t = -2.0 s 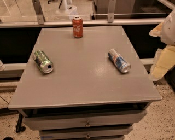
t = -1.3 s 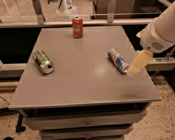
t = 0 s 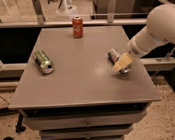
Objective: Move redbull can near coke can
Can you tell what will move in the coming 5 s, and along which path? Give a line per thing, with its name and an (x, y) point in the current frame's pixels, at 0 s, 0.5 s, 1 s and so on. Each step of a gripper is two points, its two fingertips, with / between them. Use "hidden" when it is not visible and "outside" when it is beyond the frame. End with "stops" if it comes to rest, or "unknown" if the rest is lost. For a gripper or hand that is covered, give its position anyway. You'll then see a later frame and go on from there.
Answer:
Red Bull can: (119, 61) (119, 60) (118, 59) (117, 57) (119, 52) (118, 51) (115, 46) (109, 37) (103, 31) (97, 29) (92, 29)
robot gripper with yellow fingers: (115, 70)/(128, 46) (114, 69)/(124, 53) (115, 67)/(122, 56) (116, 64)/(122, 55) (117, 60)/(123, 50) (116, 58)/(122, 49) (113, 52)/(119, 43) (107, 43)/(113, 34) (101, 37)/(107, 28) (95, 34)/(101, 26) (89, 33)/(95, 26)

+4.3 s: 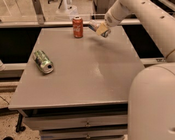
Red Bull can: (100, 29) (93, 29) (91, 30) (90, 31) (90, 33) (90, 34) stops
red Coca-Cola can: (78, 27) (78, 27) (76, 27) (75, 26) stops
robot gripper with yellow fingers: (97, 34)/(103, 26) (91, 33)/(97, 26) (88, 34)/(94, 27) (87, 36)/(93, 29) (87, 37)/(93, 30) (87, 38)/(93, 31) (88, 39)/(94, 31) (85, 40)/(95, 28) (83, 40)/(96, 26) (84, 39)/(96, 24) (86, 38)/(99, 22)

